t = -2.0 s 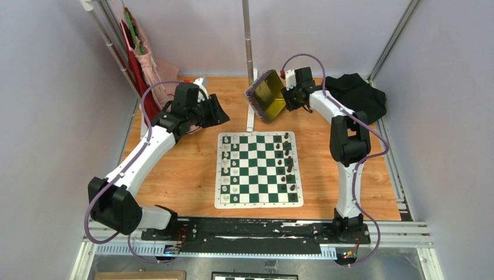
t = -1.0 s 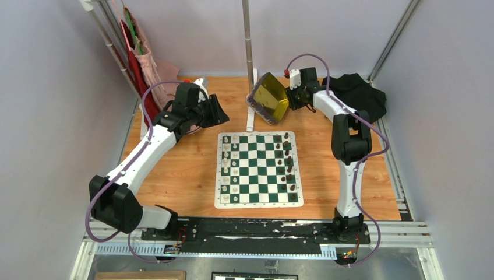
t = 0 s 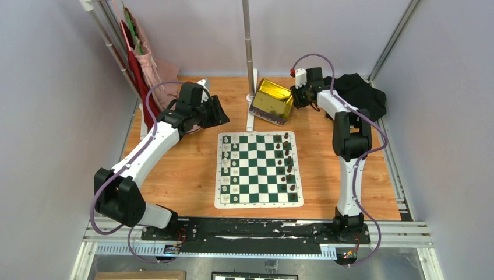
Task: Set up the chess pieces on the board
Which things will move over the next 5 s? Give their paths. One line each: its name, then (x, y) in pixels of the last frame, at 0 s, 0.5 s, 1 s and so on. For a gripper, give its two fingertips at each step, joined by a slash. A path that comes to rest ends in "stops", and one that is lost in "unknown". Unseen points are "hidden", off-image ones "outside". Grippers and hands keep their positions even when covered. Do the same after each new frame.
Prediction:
right gripper: (291, 96)/(294, 103) (299, 101)/(302, 104) (300, 99)/(302, 103) (301, 96)/(302, 101) stops

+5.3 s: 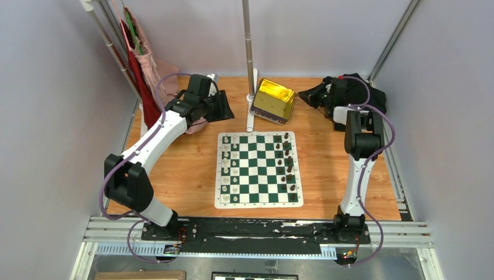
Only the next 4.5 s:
dark chess pawn: (297, 95) (298, 97) hidden hidden hidden hidden hidden hidden (283, 196) (283, 196)
left gripper: (235, 118)/(232, 114) (234, 119)/(232, 115) (232, 125)/(229, 121) (231, 135)/(229, 131) (231, 141)/(229, 137) (231, 145)/(229, 140) (231, 146)/(229, 142) (231, 147)/(229, 143) (223, 137)/(223, 131) (210, 141)/(206, 138)
right gripper: (298, 94)/(299, 97) (298, 94)/(300, 97) (293, 123)/(295, 127) (281, 165)/(285, 169) (275, 188)/(279, 191) (274, 198)/(278, 198) (277, 197)/(282, 197) (278, 196)/(284, 197) (292, 160)/(299, 161) (309, 138)/(317, 140)

